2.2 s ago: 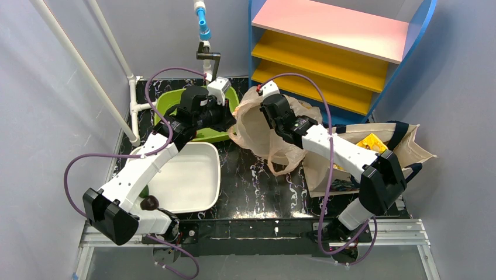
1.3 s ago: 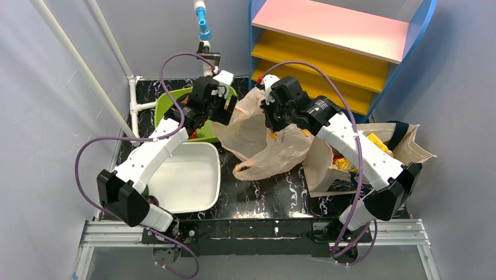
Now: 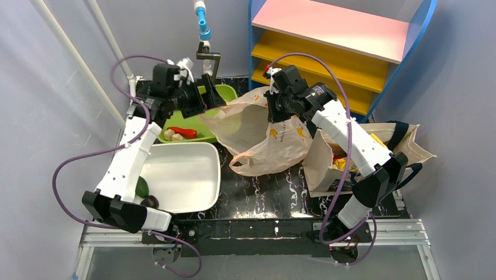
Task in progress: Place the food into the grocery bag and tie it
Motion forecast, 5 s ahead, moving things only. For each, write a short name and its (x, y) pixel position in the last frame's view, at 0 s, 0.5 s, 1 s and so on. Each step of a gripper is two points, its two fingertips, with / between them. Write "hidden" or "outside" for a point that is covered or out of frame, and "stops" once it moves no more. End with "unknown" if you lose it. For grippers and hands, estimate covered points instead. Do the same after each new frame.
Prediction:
orange toy carrot with green leaves: (184, 132) (184, 132) (184, 132) (184, 132) (184, 132) (187, 130) (189, 123) (192, 115) (201, 112) (224, 120) (253, 133)
robot's left gripper: (204, 110)/(225, 103) (174, 114)/(189, 93) (181, 126)/(191, 107) (183, 136)/(191, 120) (185, 140)/(192, 128) (188, 135)/(191, 129) (191, 130)/(194, 124) (194, 118)/(198, 112) (204, 117)/(211, 114) (241, 142)/(246, 143) (250, 145)/(256, 146)
robot's right gripper: (270, 119)/(270, 119) (273, 122)/(273, 122) (277, 124)/(277, 124) (281, 127)/(281, 127) (284, 126)/(284, 126) (286, 125)/(286, 125) (287, 125)/(287, 125) (285, 126)/(285, 126) stops

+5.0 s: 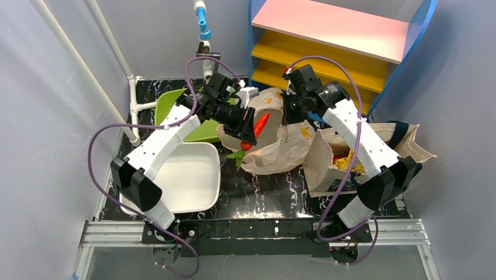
orange toy carrot with green leaves: (253, 133) (259, 131) (267, 129) (271, 133) (272, 149) (272, 150) (271, 150) hidden hidden hidden hidden
robot's left gripper: (250, 141)/(256, 143) (257, 134)/(264, 134) (264, 128)/(271, 126) (263, 121)/(281, 112) (249, 116)/(269, 109) (197, 104)/(219, 92) (176, 118)/(190, 98) (181, 119)/(188, 97) (184, 121)/(191, 101) (183, 119)/(188, 100) (184, 114)/(187, 96)

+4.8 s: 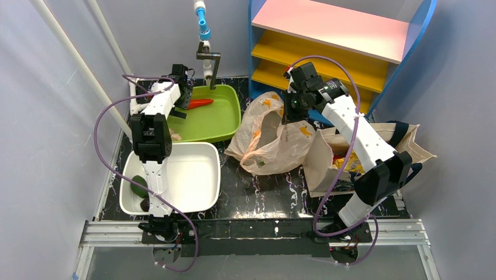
orange toy carrot with green leaves: (197, 103) (197, 103) (197, 104) (196, 104) (191, 114) (187, 112) (221, 126) (252, 141) (258, 152) (258, 151) (268, 159)
robot's left gripper: (183, 117)/(187, 98) (185, 115)/(187, 98) (186, 112)/(186, 102) (186, 111)/(186, 103) (179, 117)/(181, 108) (175, 117)/(178, 109) (185, 109)/(193, 104) (239, 116)/(247, 116) (261, 137)/(268, 140) (259, 146)/(266, 149) (258, 134)/(278, 134)
robot's right gripper: (283, 122)/(283, 122) (286, 120)/(286, 120) (288, 121)/(288, 121) (288, 121)/(288, 121) (286, 122)/(286, 122) (281, 128)/(281, 128) (275, 133)/(275, 133) stops

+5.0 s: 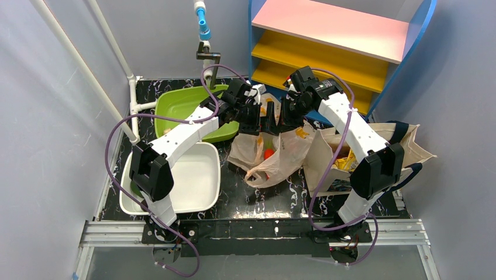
dark green avocado: (140, 186) (140, 186) (140, 186) (140, 186) hidden hidden hidden (145, 176) (162, 168) (203, 145) (233, 147)
robot's left gripper: (259, 134)/(278, 133) (225, 124)/(249, 123) (165, 147)/(192, 141) (141, 172)/(166, 164) (129, 182)/(152, 175) (128, 181)/(150, 178) (132, 187)/(141, 186) (135, 181)/(146, 178) (166, 155)/(177, 150) (210, 139)/(220, 137) (240, 143)/(249, 144)
robot's right gripper: (276, 133)/(276, 133) (275, 133)/(275, 133) (273, 134)/(273, 134) (272, 139)/(272, 139) (272, 143)/(272, 143) (270, 144)/(270, 144) (269, 141)/(269, 141) (268, 139)/(268, 139) stops

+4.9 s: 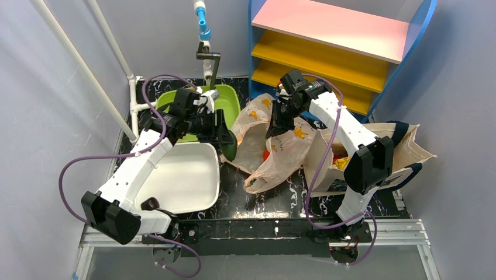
dark green avocado: (229, 147) (245, 148) (252, 146) (254, 142) (254, 138) (256, 135) stops
robot's left gripper: (223, 141)/(232, 140) (244, 144)/(253, 145) (247, 141)/(256, 142) (246, 137)/(265, 139) (232, 130)/(254, 134) (197, 146)/(222, 150) (166, 169)/(192, 161) (150, 187)/(174, 172) (145, 207)/(163, 187) (144, 206)/(161, 188) (144, 208)/(159, 190)

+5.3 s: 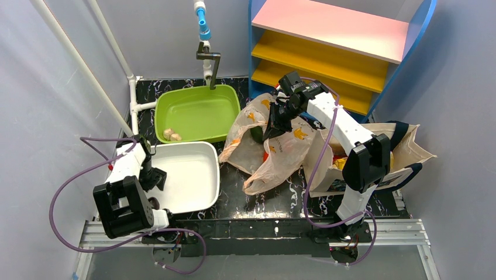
dark purple round fruit: (150, 206) (155, 201) (155, 195) (164, 176) (186, 155) (219, 140) (251, 137) (257, 142) (259, 146) (255, 147) (255, 148)
robot's left gripper: (145, 209)/(160, 191) (148, 209)/(157, 195) (149, 200)/(156, 189) (161, 181)/(167, 169) (182, 151)/(191, 142) (226, 138)/(238, 134) (248, 137)/(259, 135) (245, 139)/(261, 136) (242, 135)/(264, 134) (223, 140)/(241, 150) (228, 138)/(240, 146)

